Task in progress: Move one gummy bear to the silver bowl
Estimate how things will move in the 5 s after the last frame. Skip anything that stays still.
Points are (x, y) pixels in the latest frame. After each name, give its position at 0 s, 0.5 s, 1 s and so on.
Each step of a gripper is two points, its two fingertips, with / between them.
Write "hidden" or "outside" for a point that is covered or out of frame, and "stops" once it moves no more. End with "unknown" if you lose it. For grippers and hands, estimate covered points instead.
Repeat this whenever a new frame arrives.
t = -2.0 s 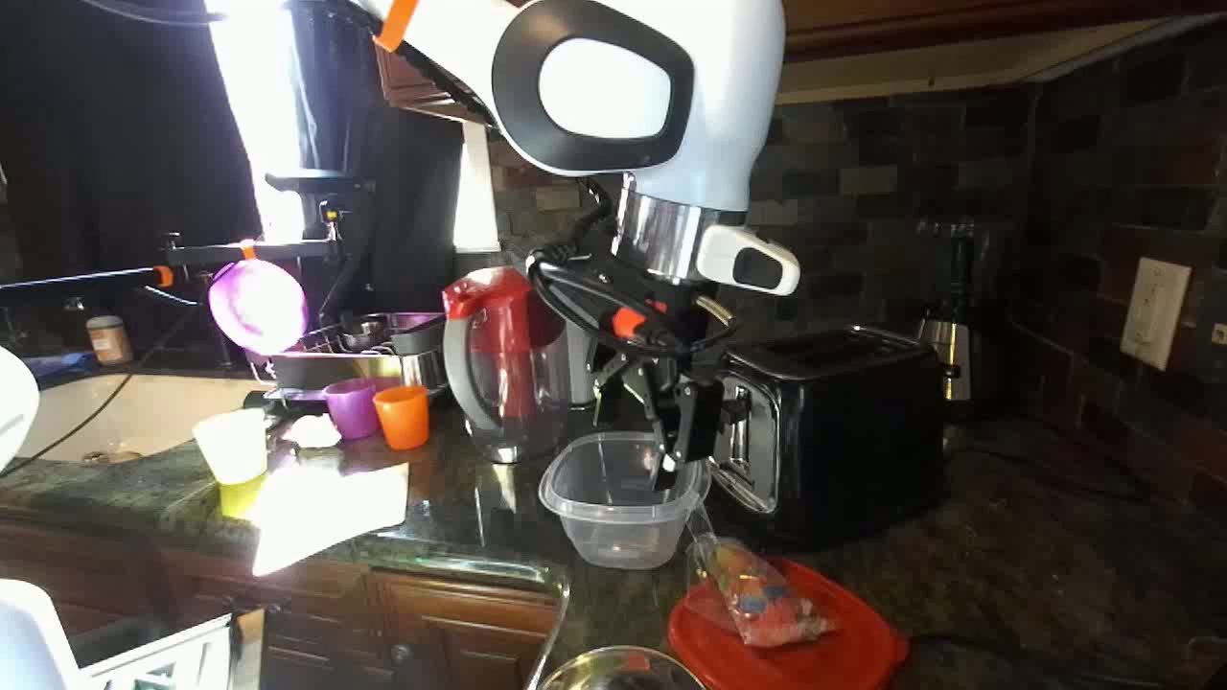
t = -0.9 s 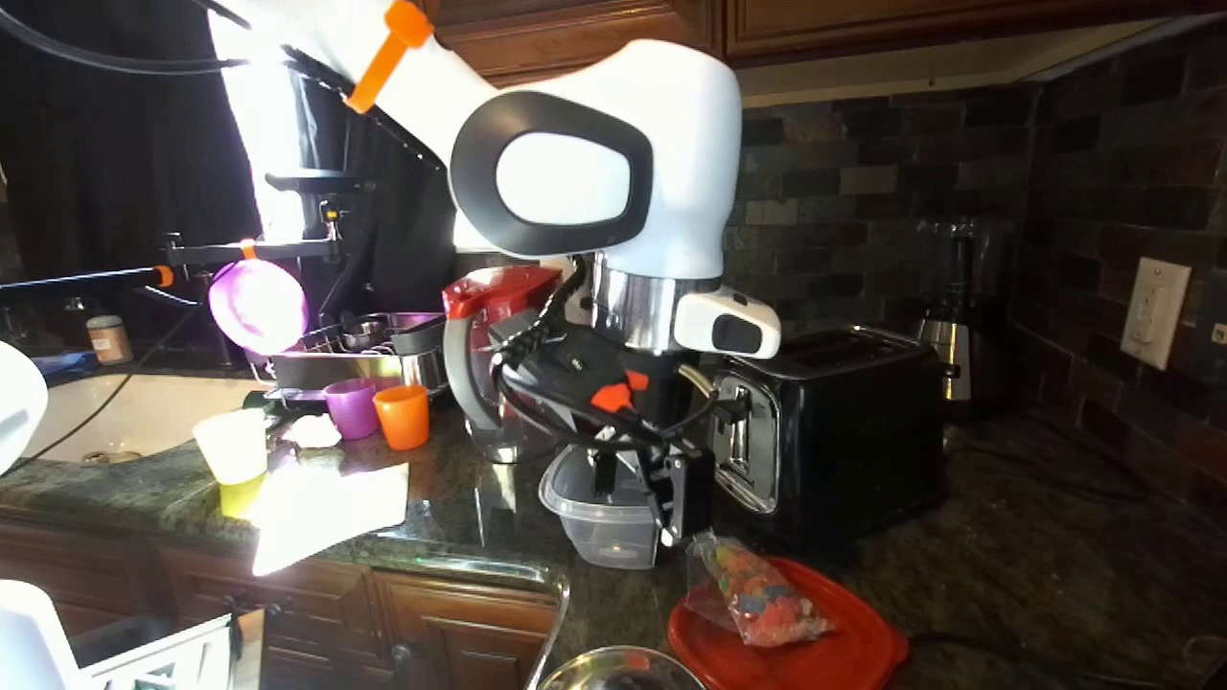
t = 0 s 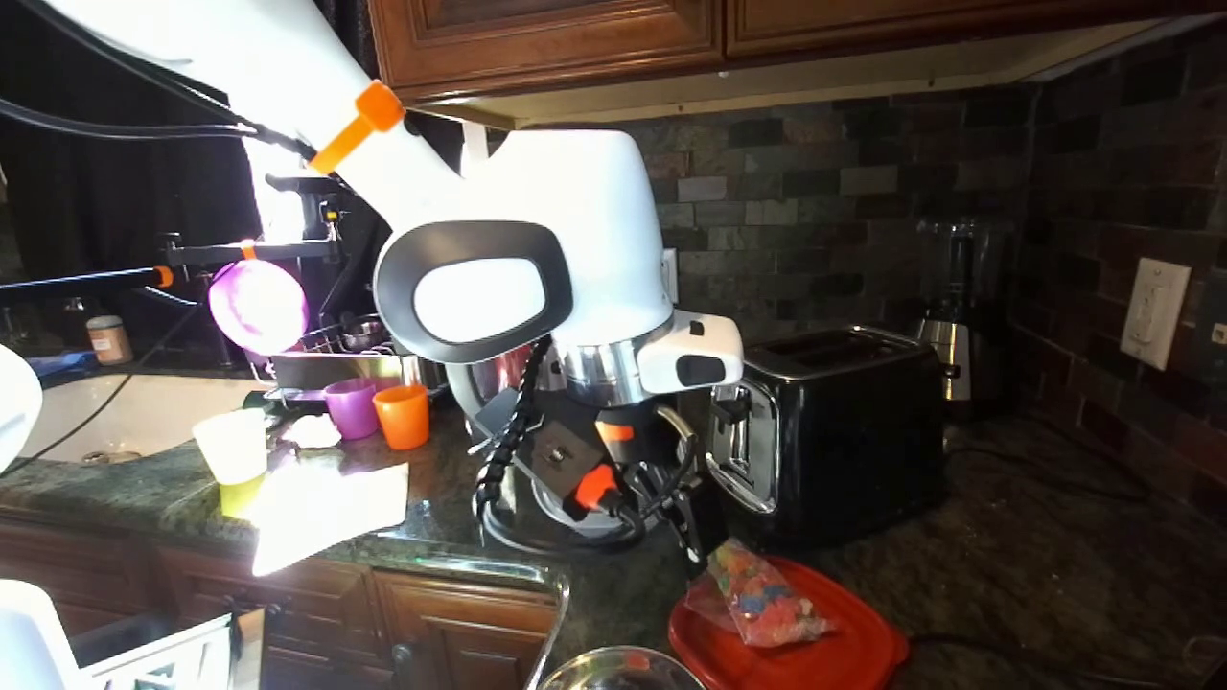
gripper: (694, 570)/(630, 519) (676, 537)/(615, 492) (681, 519)/(619, 475) (677, 559)/(620, 504) (675, 586)/(627, 522) (693, 607)/(643, 542) (726, 600)/(671, 541) (732, 604)/(675, 548) (697, 577)/(647, 525) (698, 575)/(648, 524) (730, 588)/(675, 537)

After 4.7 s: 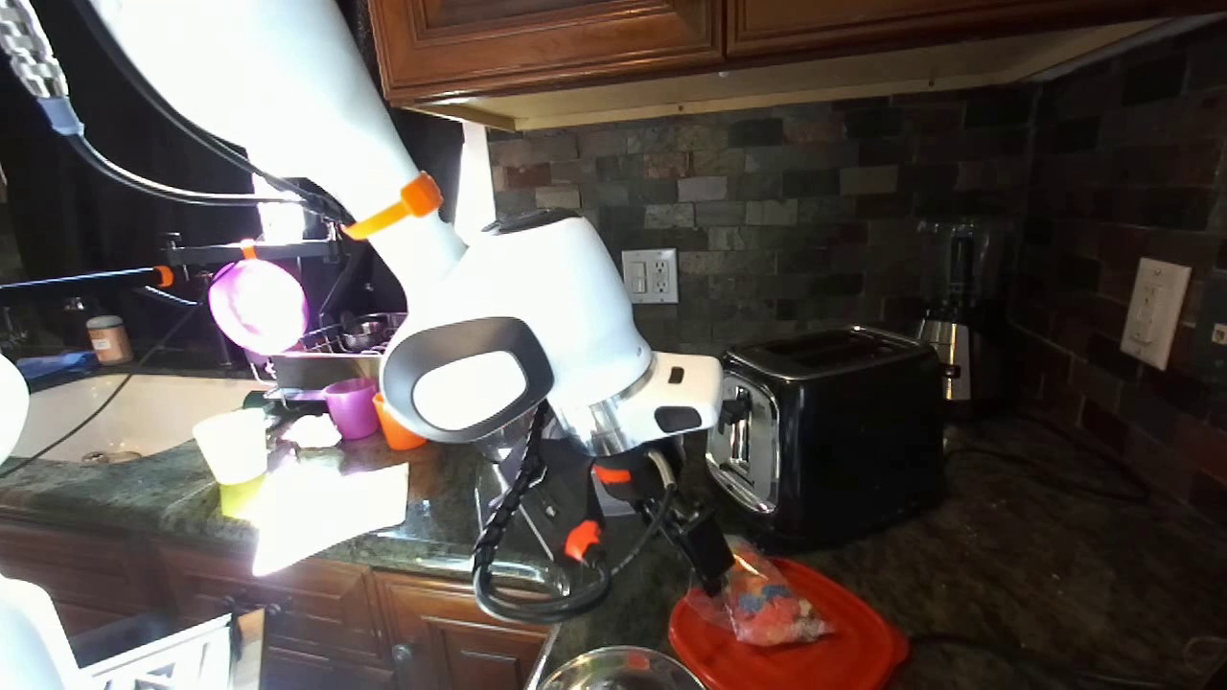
red gummy bear: (752, 590) (764, 595) (777, 599) (771, 590) stops
clear bag of gummy bears: (759, 596) (772, 599) (784, 601) stops
gripper: (713, 583)/(660, 532) (742, 589)/(685, 539) (768, 587)/(704, 541) (726, 573)/(672, 525) (728, 544)/(675, 496) (733, 586)/(677, 531) (722, 643)/(663, 578) (734, 612)/(673, 552) (732, 596)/(698, 563) (720, 577)/(720, 577) (733, 582)/(725, 575)

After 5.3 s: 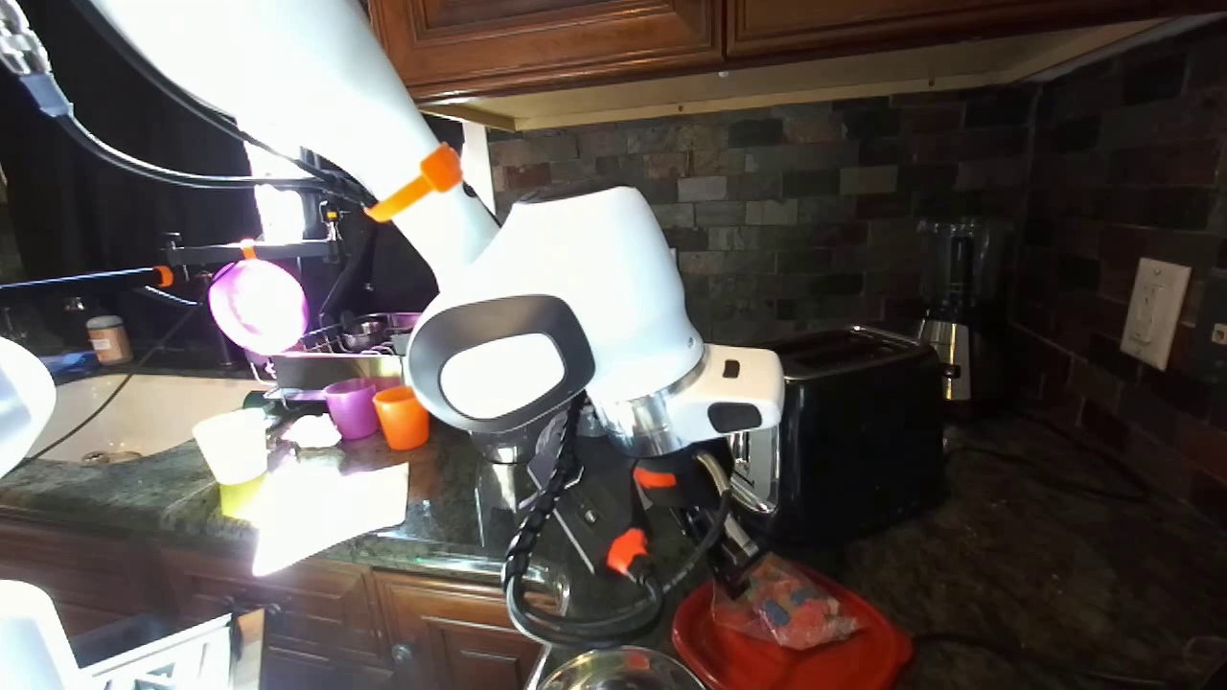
red gummy bear: (771, 590) (771, 590) (776, 592) (784, 595) (789, 596) (794, 595) (801, 592) (809, 591) hidden hidden hidden
clear bag of gummy bears: (782, 602) (785, 602) (790, 604) (797, 607) (802, 608) (808, 607) (815, 605) (825, 603) (838, 604) stops
red plastic lid: (790, 634) (790, 634) (790, 634) (791, 634) (795, 634) (798, 634) (798, 634) (799, 634) (805, 634) stops
gripper: (738, 589)/(726, 577) (745, 590)/(731, 577) (752, 595)/(736, 579) (760, 606)/(739, 586) (767, 609)/(744, 588) (773, 607)/(752, 588) (774, 599)/(767, 594) (778, 597)/(773, 593) (814, 610)/(774, 583) (825, 619)/(755, 573) (810, 615)/(769, 589)

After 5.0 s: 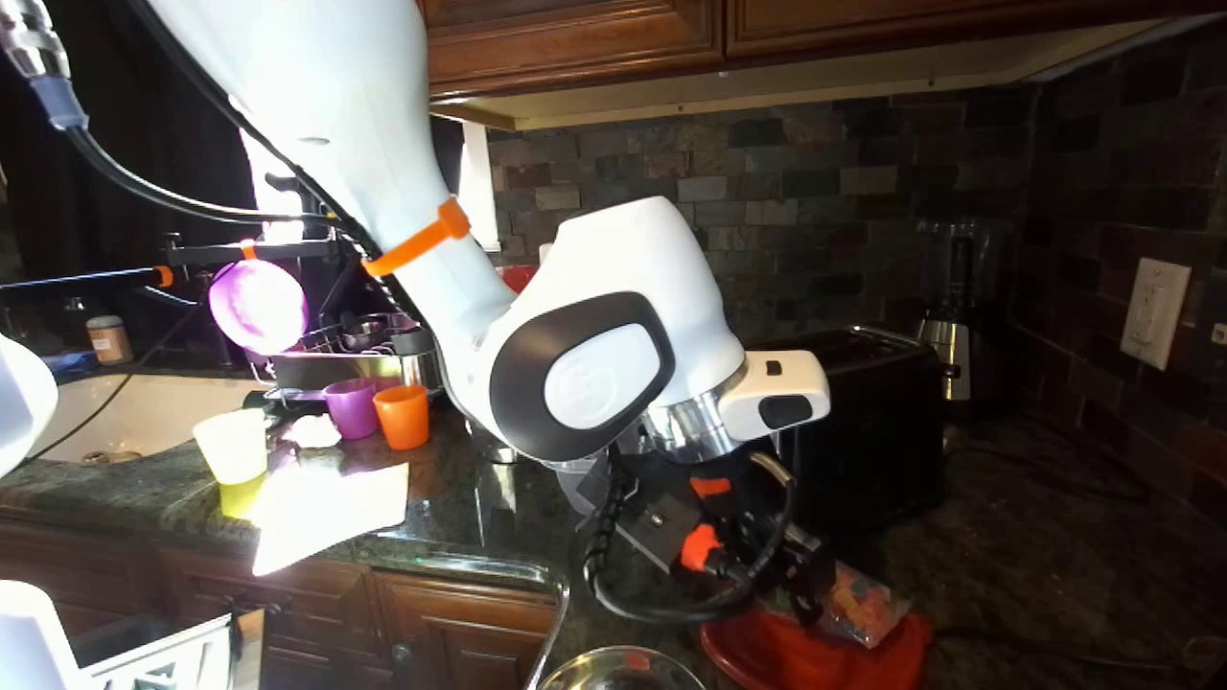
clear bag of gummy bears: (842, 600) (844, 600) (846, 596) (836, 590) (826, 583) (808, 570) (784, 552) (779, 549) (784, 563) (788, 571) (790, 571)
red plastic lid: (815, 634) (819, 634) (822, 634) (814, 631) (805, 628) (790, 622) (771, 615) stops
gripper: (810, 615)/(769, 589) (809, 611)/(782, 593) (800, 605)/(794, 601) (796, 599)/(795, 599) (789, 589)/(789, 589) (759, 565)/(759, 565) (752, 532)/(751, 531) (753, 519)/(752, 519) (757, 565)/(750, 560) (760, 576)/(747, 567) (770, 577)/(745, 561)

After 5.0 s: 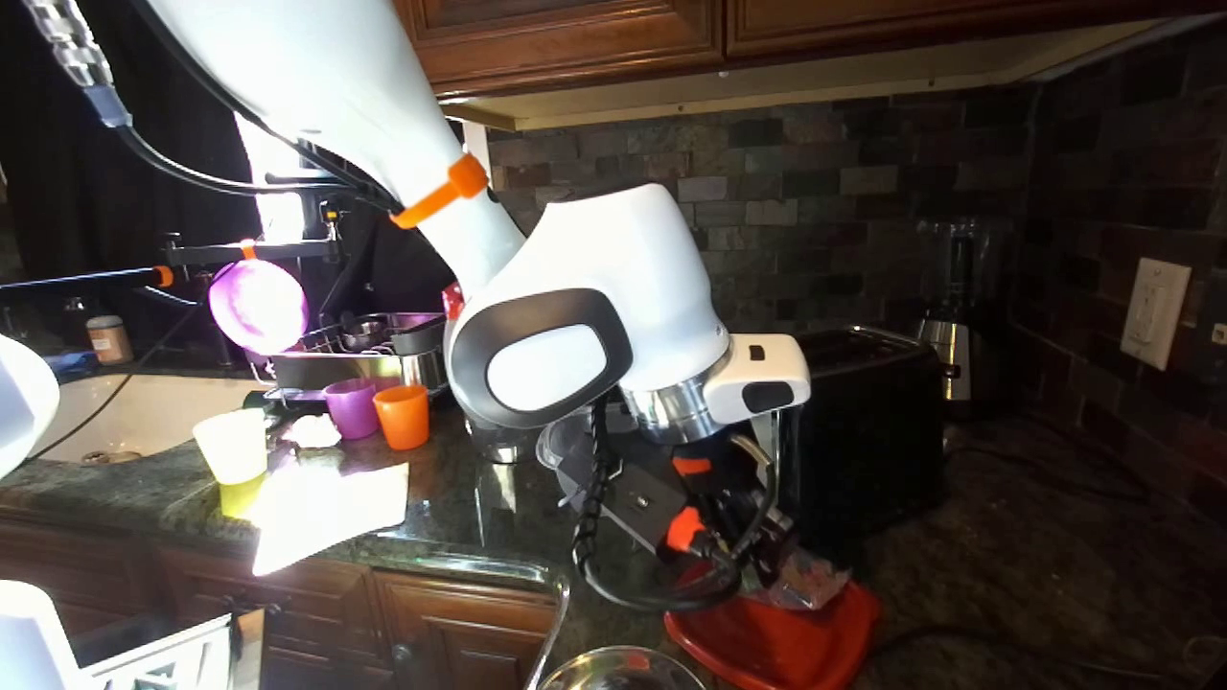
red gummy bear: hidden hidden hidden (767, 550) (765, 550) (761, 549) (755, 547) (728, 545) (667, 541) (622, 544) (620, 557)
gripper: (770, 577)/(745, 561) (772, 576)/(752, 563) (768, 569)/(766, 567) (763, 553)/(761, 552) (758, 521)/(757, 520) (755, 524)/(753, 523) (746, 531)/(745, 529) (726, 529)/(725, 528) (665, 527)/(663, 526) (603, 526)/(601, 525) (595, 532)/(593, 531)

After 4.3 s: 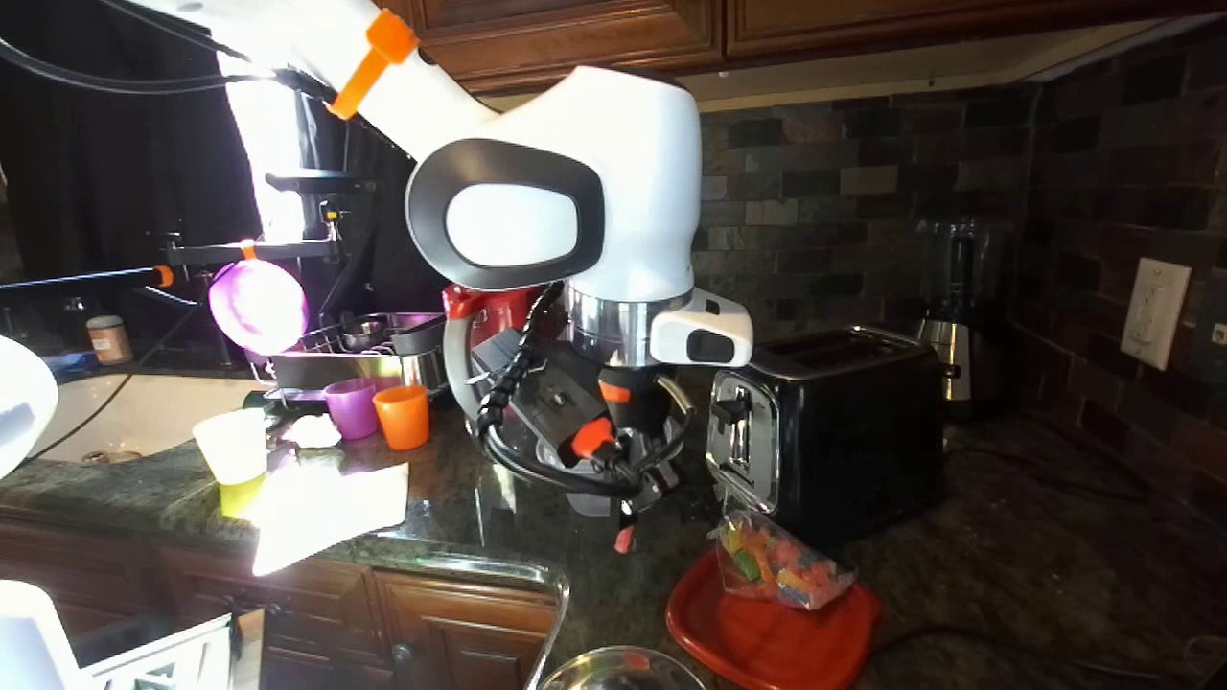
red gummy bear: (623, 539) (621, 551) (619, 563) (616, 579) (602, 635) hidden hidden hidden hidden hidden hidden
gripper: (625, 525)/(623, 523) (592, 525)/(590, 524) (609, 538)/(607, 536) (620, 560)/(618, 558) (609, 613)/(607, 611) (590, 664)/(587, 659) outside/(570, 641) outside/(560, 630) outside/(591, 661) outside/(597, 674) outside/(609, 675)

